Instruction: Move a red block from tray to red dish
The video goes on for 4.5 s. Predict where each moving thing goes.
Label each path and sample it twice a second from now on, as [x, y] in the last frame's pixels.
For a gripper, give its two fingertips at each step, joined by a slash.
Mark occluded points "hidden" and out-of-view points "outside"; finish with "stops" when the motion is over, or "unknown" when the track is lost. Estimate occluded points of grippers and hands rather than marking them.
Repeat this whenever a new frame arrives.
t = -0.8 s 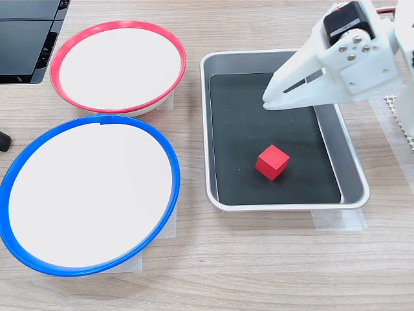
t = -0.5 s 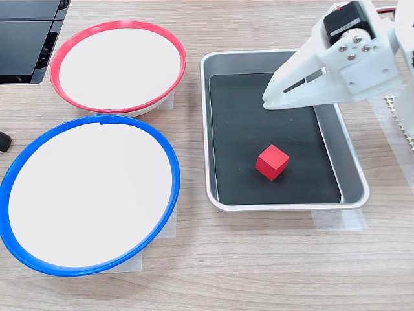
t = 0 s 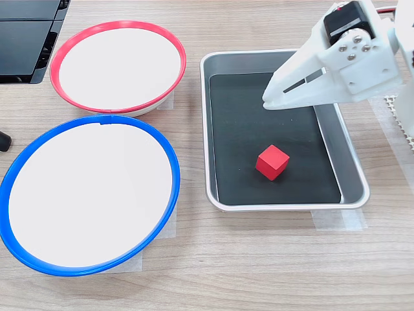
red cube block: [272, 162] [272, 162] [272, 162] [262, 142] [251, 123] [221, 91] [139, 53] [111, 70] stops
white robot gripper: [264, 99]/[265, 107] [264, 101]/[265, 109] [272, 91]/[274, 97] [255, 98]/[265, 98] [239, 105]/[257, 99] [205, 92]/[230, 85] [155, 32]/[173, 38] [202, 46]/[205, 54] [253, 81]/[254, 88] [261, 89]/[263, 97]

